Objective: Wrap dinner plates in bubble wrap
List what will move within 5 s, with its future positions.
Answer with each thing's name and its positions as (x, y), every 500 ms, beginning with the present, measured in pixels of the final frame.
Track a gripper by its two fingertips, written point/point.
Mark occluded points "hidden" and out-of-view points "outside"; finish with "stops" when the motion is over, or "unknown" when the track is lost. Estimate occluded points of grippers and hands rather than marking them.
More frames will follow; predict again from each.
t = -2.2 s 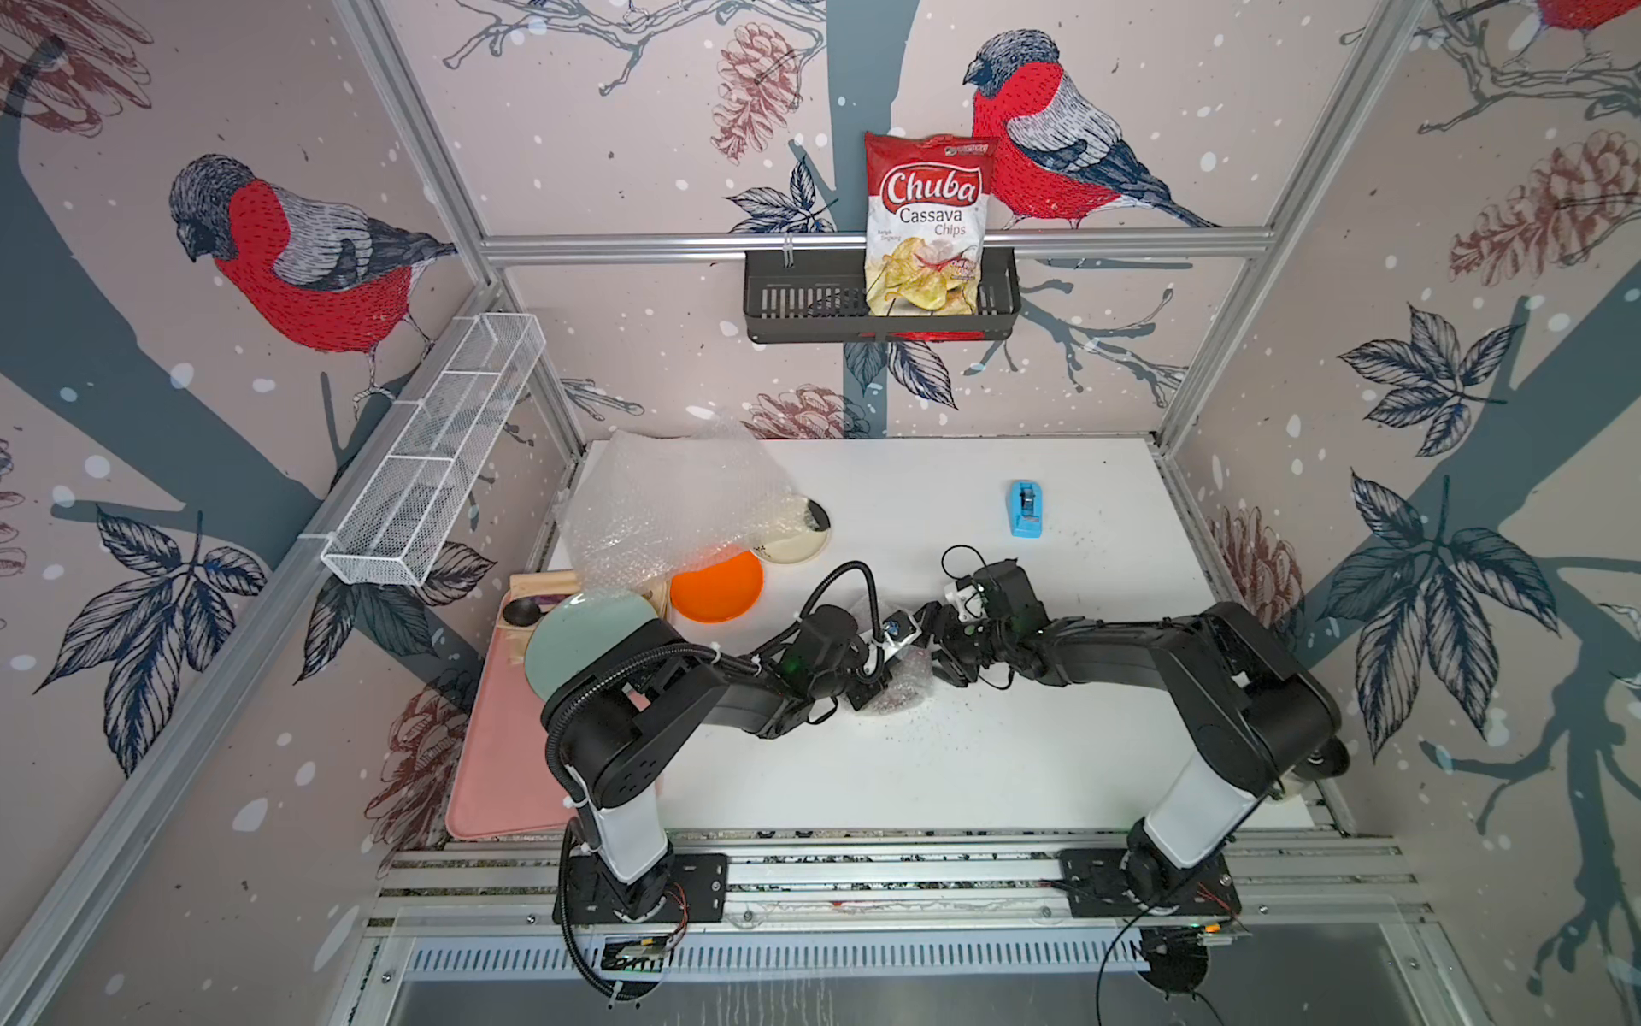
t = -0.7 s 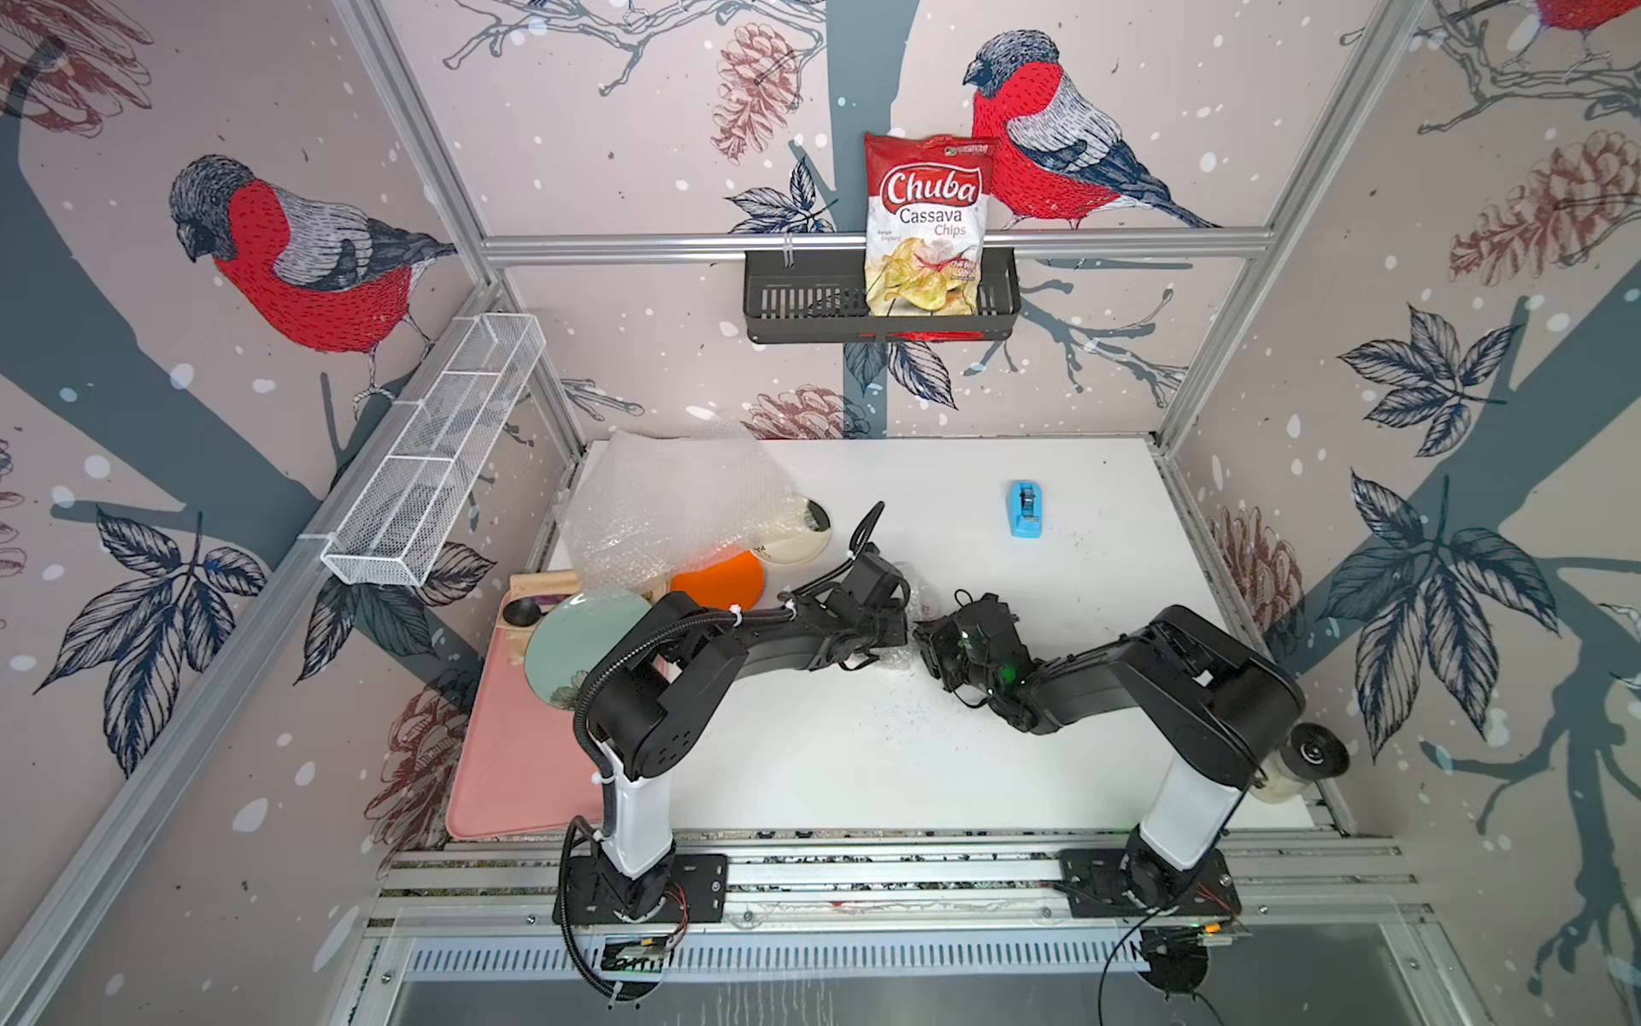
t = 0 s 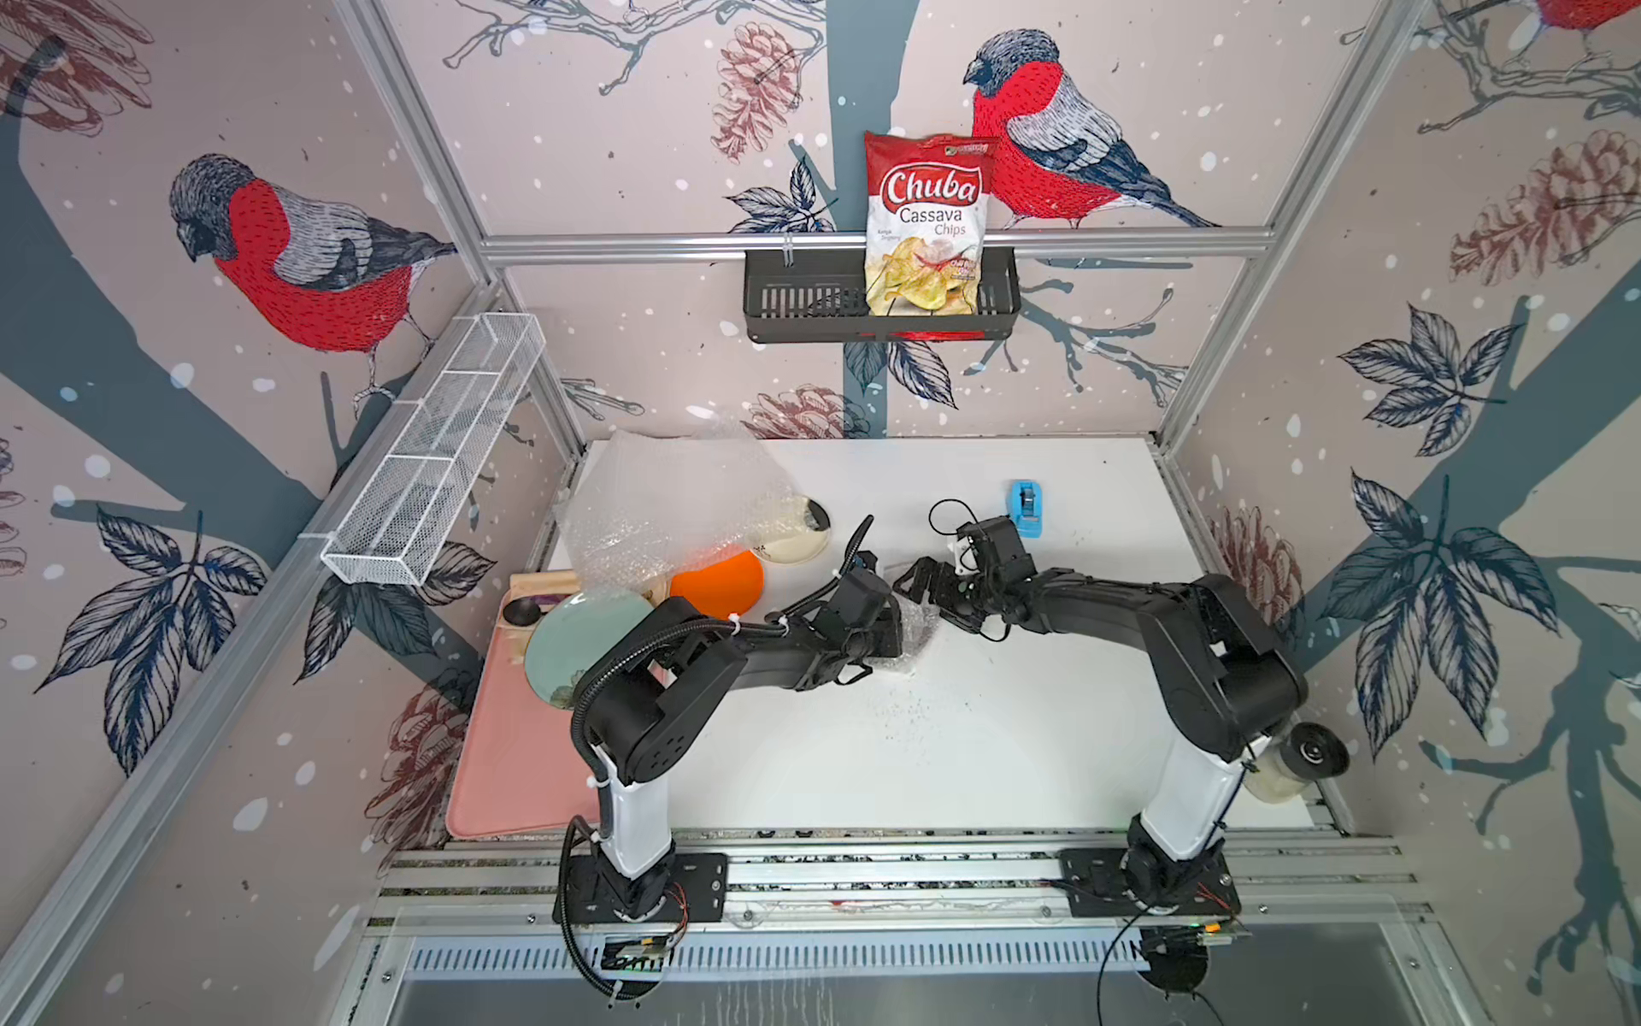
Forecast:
robot's right gripper: (896, 592)/(935, 613) (920, 622)/(927, 627) (928, 624)/(933, 628) (936, 597)/(961, 620) (1042, 534)/(1075, 556) (1028, 528)/(1046, 556) (1017, 514)/(1029, 541) (1017, 511)/(1024, 529) (1020, 514)/(1024, 526) (1027, 519)/(1027, 520) (1031, 512)/(1031, 513)

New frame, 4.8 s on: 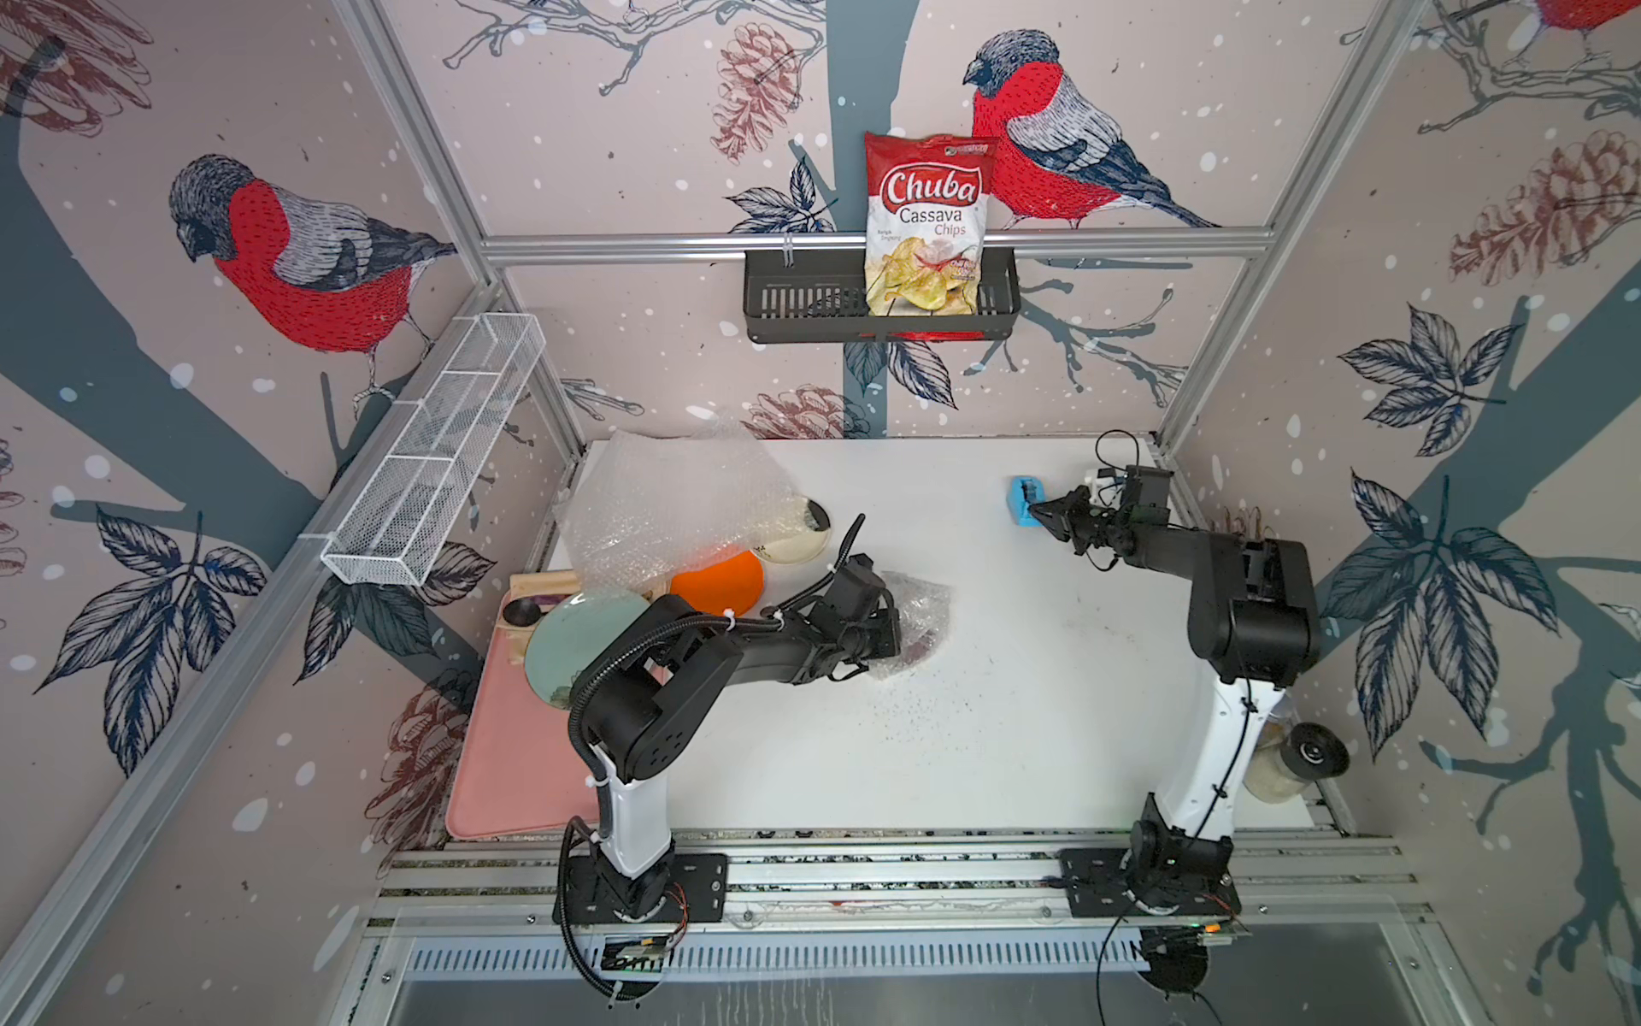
robot's right gripper: (1031, 507)/(1031, 508) (1031, 506)/(1031, 507) (1020, 511)/(1021, 512) (1024, 496)/(1024, 497) (1028, 511)/(1028, 511) (1031, 506)/(1031, 507) (1034, 475)/(1035, 476) (1037, 438)/(1038, 438) (1062, 376)/(1062, 377) (1029, 496)/(1029, 496) (990, 638)/(990, 638)

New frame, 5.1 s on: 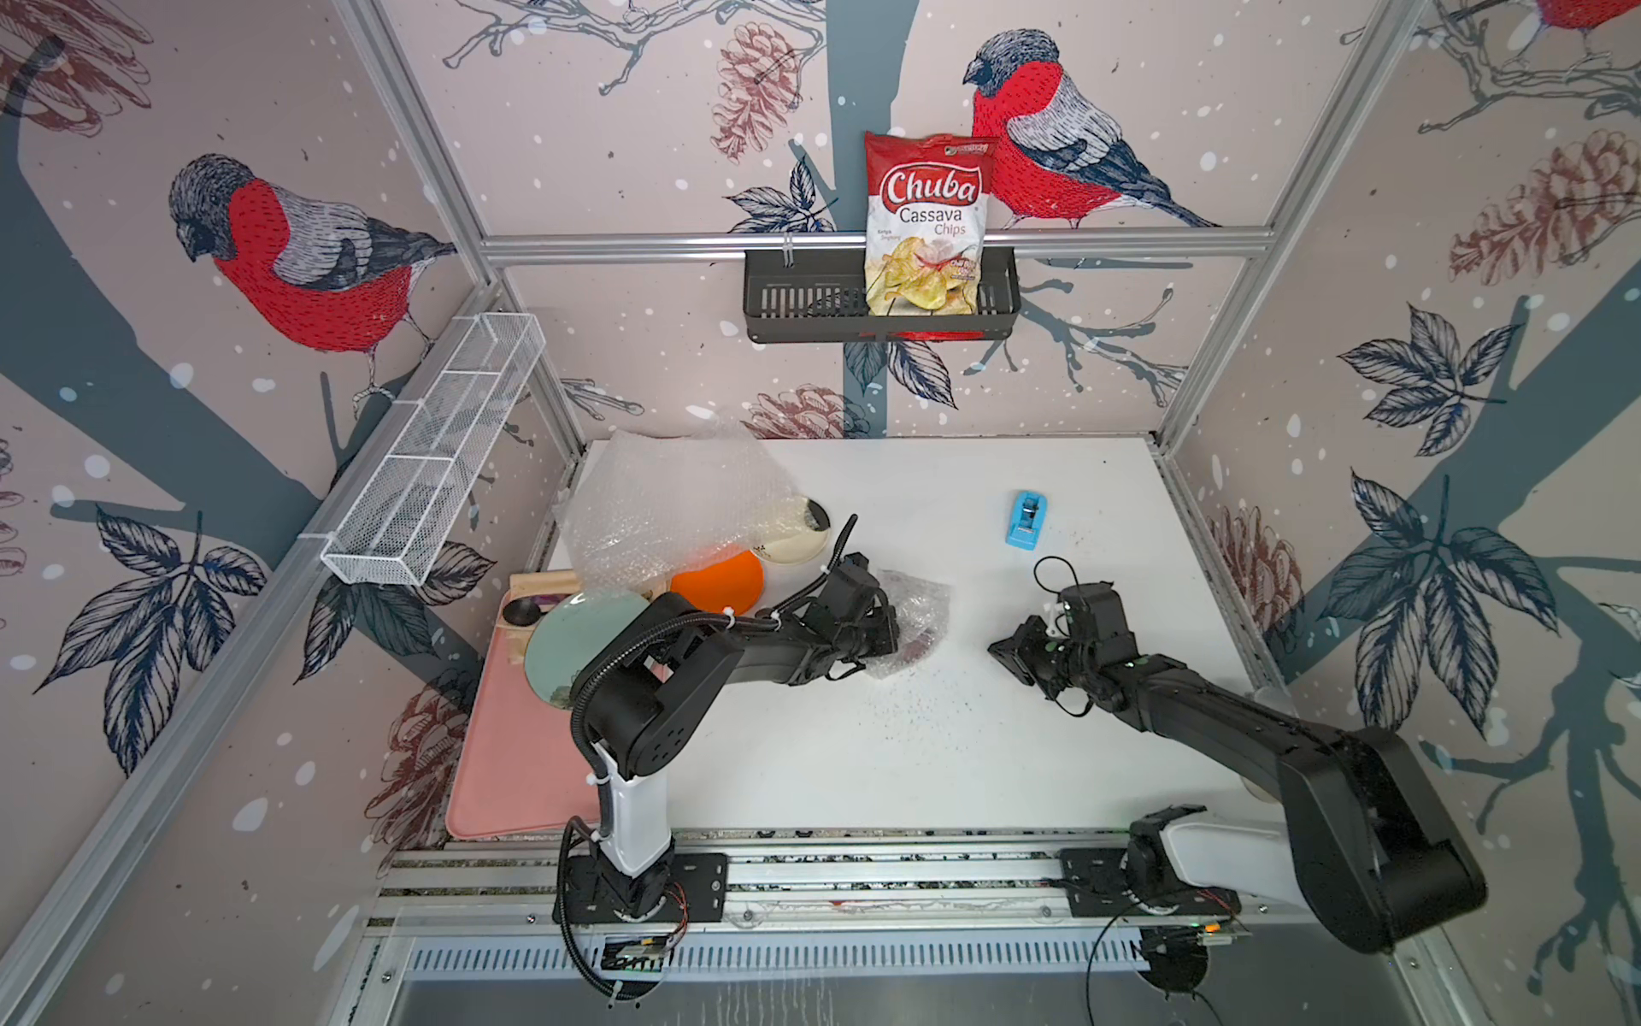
robot's right gripper: (990, 651)/(990, 652) (996, 665)/(1030, 711) (1023, 556)/(1051, 584) (998, 535)/(1017, 551) (1008, 536)/(1013, 541) (1010, 549)/(1011, 550) (998, 552)/(998, 552) (935, 640)/(936, 639) (895, 631)/(896, 631) (885, 591)/(885, 591) (883, 594)/(883, 594)

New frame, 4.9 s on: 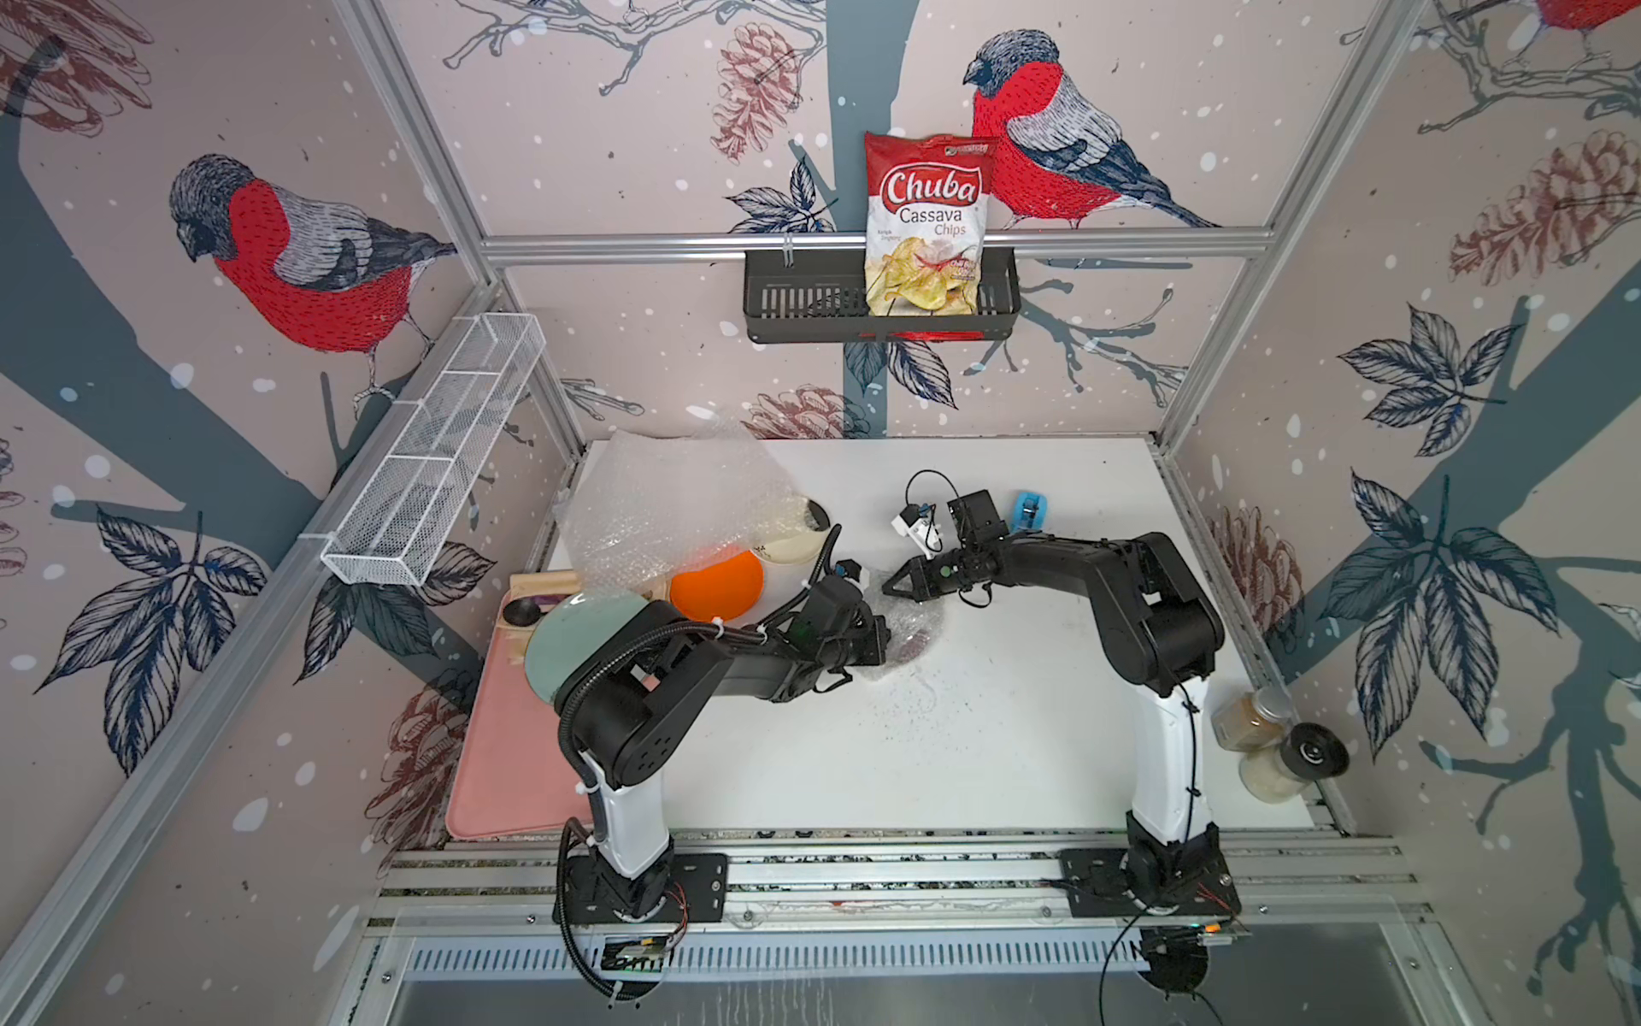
robot's right gripper: (884, 592)/(884, 591) (883, 594)/(883, 594) (882, 593)/(882, 593) (879, 594)/(880, 593) (893, 566)/(907, 564) (888, 588)/(888, 588) (895, 597)/(900, 597) (910, 656)/(914, 656) (899, 655)/(916, 662) (921, 630)/(949, 649) (914, 609)/(914, 609)

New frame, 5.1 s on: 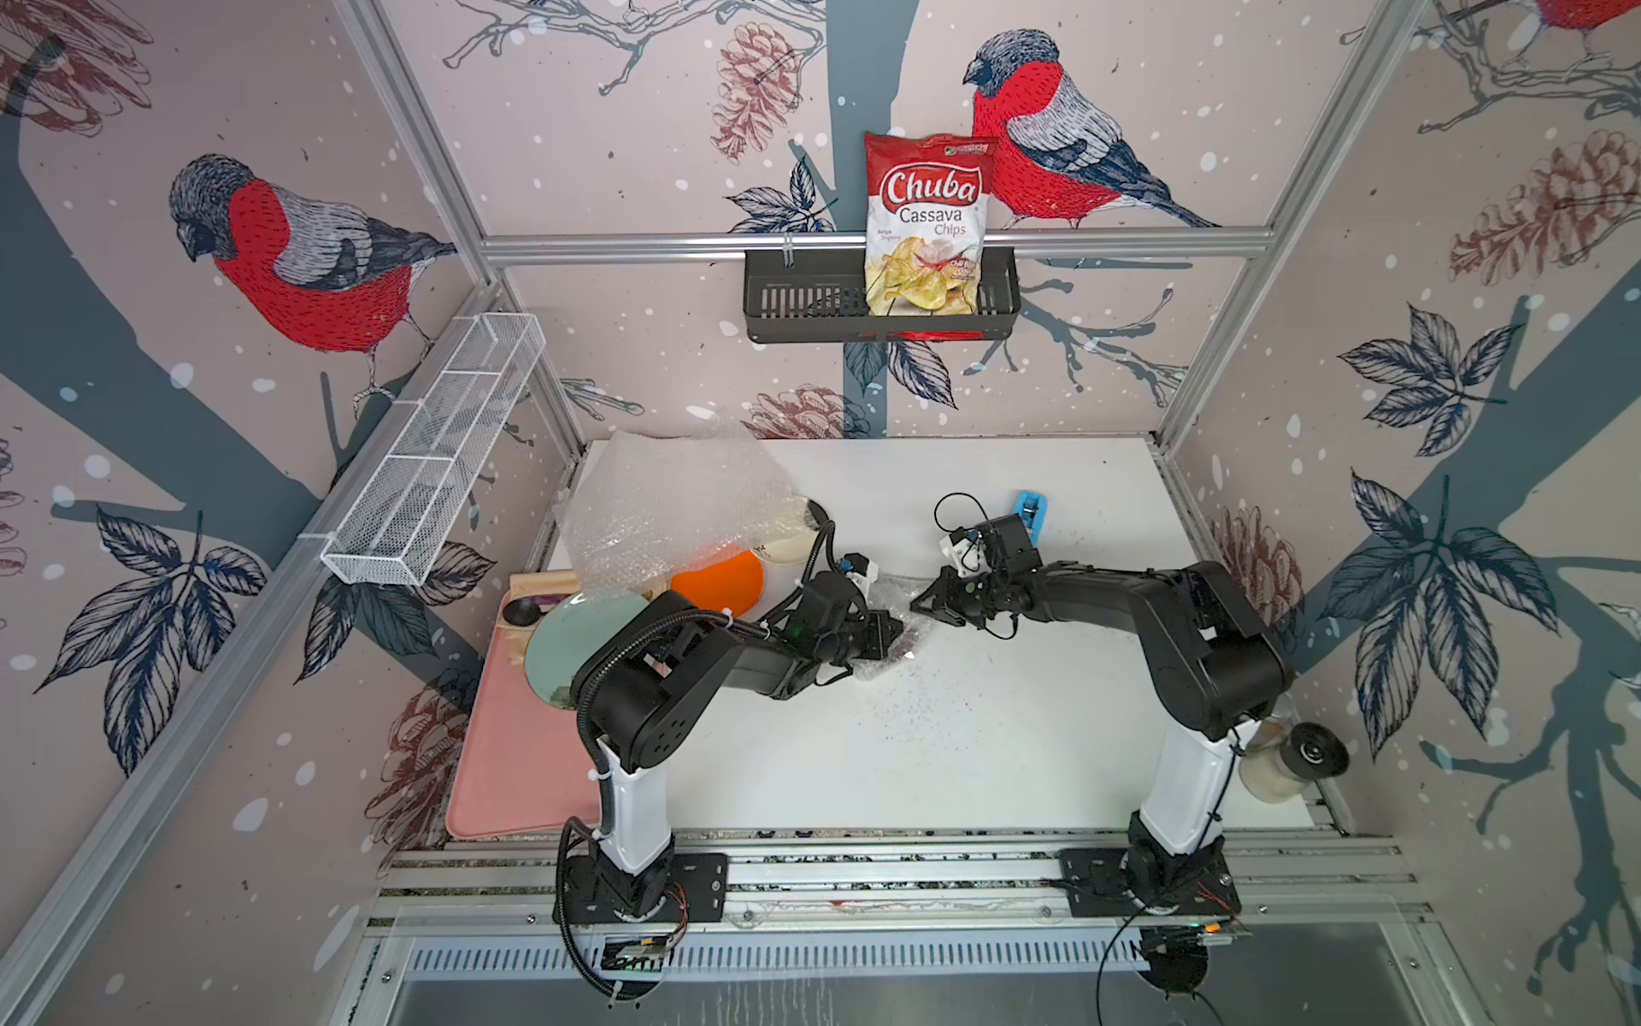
bubble-wrapped plate: (885, 626) (868, 577) (860, 548) (881, 628) (892, 594) (899, 524) (902, 498) (904, 483) stops
robot's left gripper: (902, 628)/(902, 628) (891, 589)/(891, 589) (876, 559)/(876, 559) (886, 662)/(886, 662) (896, 666)/(904, 667) (767, 577)/(818, 564) (753, 587)/(803, 567) (765, 538)/(807, 524) (727, 520)/(778, 511) (740, 510)/(771, 513) (742, 487)/(742, 487)
robot's right gripper: (912, 606)/(914, 607) (898, 564)/(901, 565) (875, 513)/(877, 514) (903, 625)/(905, 626) (943, 656)/(944, 657) (945, 516)/(946, 517) (933, 468)/(952, 487) (956, 479)/(1014, 492) (1008, 508)/(1062, 527) (1017, 502)/(1067, 525) (1025, 502)/(1076, 526)

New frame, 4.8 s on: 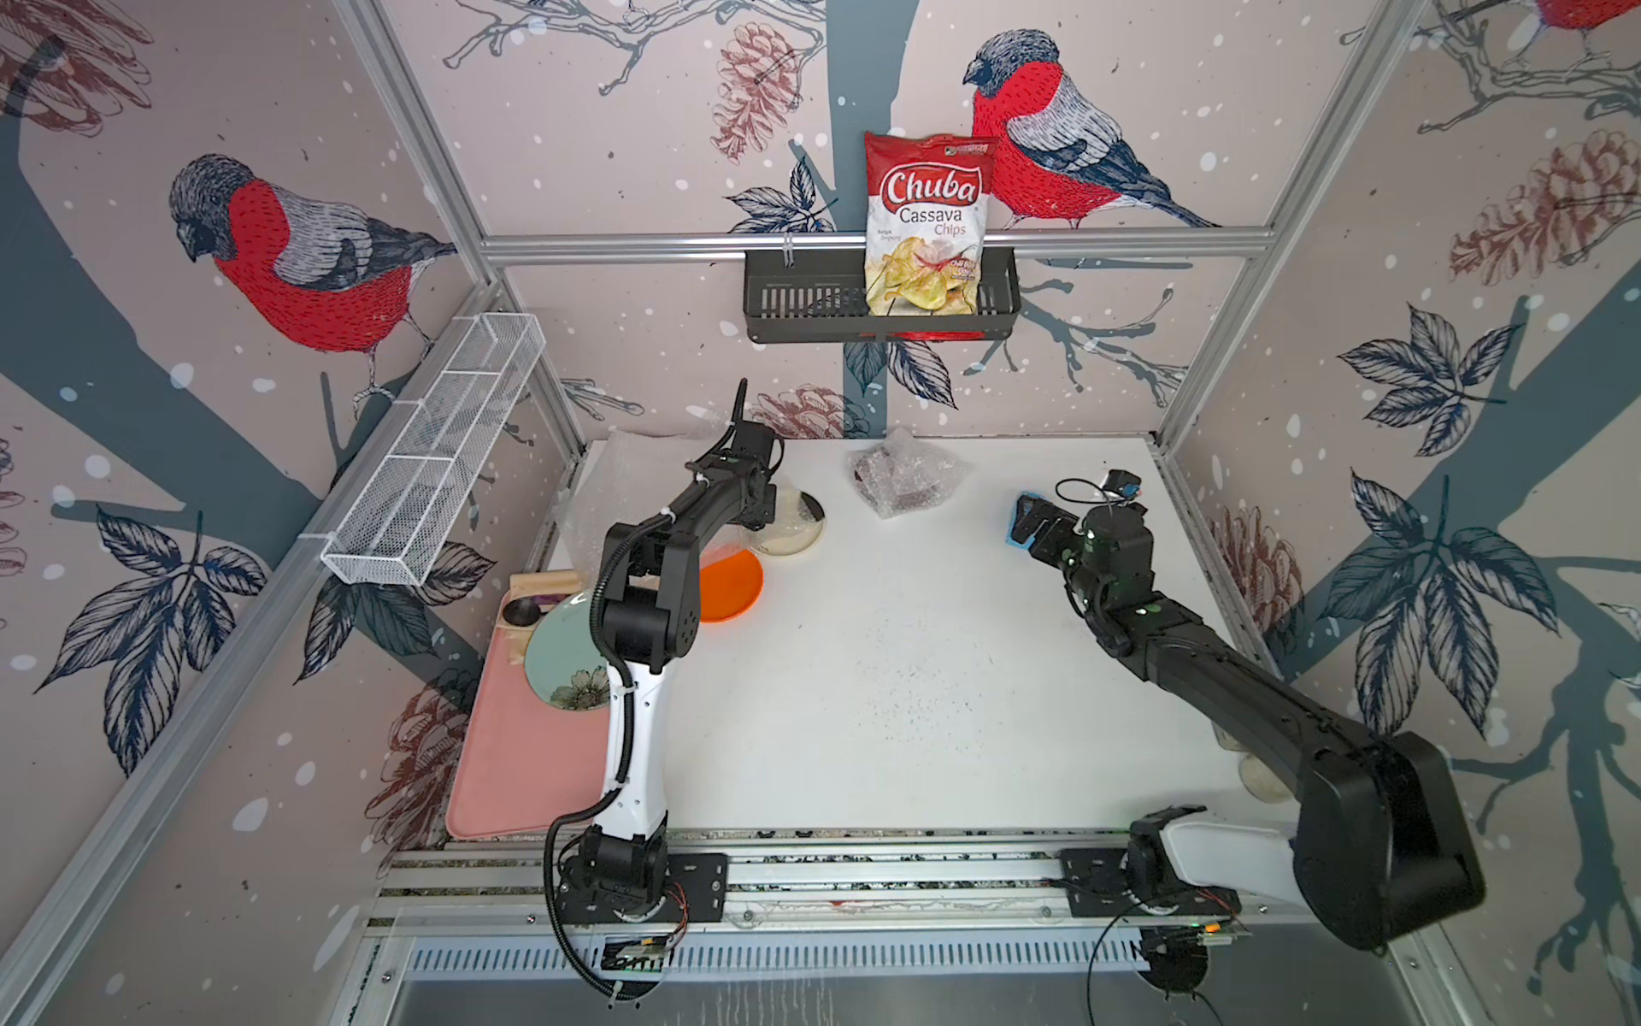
clear bubble wrap sheet: (672, 500) (713, 499) (803, 551) (903, 636) (897, 628) (896, 638) stops
orange plate: (715, 580) (715, 580) (715, 580) (715, 580) (718, 580) (725, 583) (732, 587) (791, 616) (877, 629) (893, 634) (892, 636)
robot's left gripper: (742, 508)/(746, 508) (732, 464)/(733, 464) (910, 611)/(911, 611) (934, 618)/(989, 626) (715, 641)/(756, 610) (688, 624)/(713, 596) (702, 598)/(704, 596) (729, 627)/(732, 625) (849, 623)/(851, 623) (823, 619)/(859, 604) (634, 634)/(681, 589)
robot's right gripper: (1023, 500)/(1074, 524) (1049, 504)/(1099, 532) (1110, 539)/(1155, 575) (1037, 543)/(1083, 564) (949, 571)/(997, 578) (941, 618)/(985, 624) (960, 591)/(1006, 618) (1006, 592)/(1054, 619) (995, 589)/(1040, 614) (910, 632)/(953, 621) (762, 730)/(784, 677)

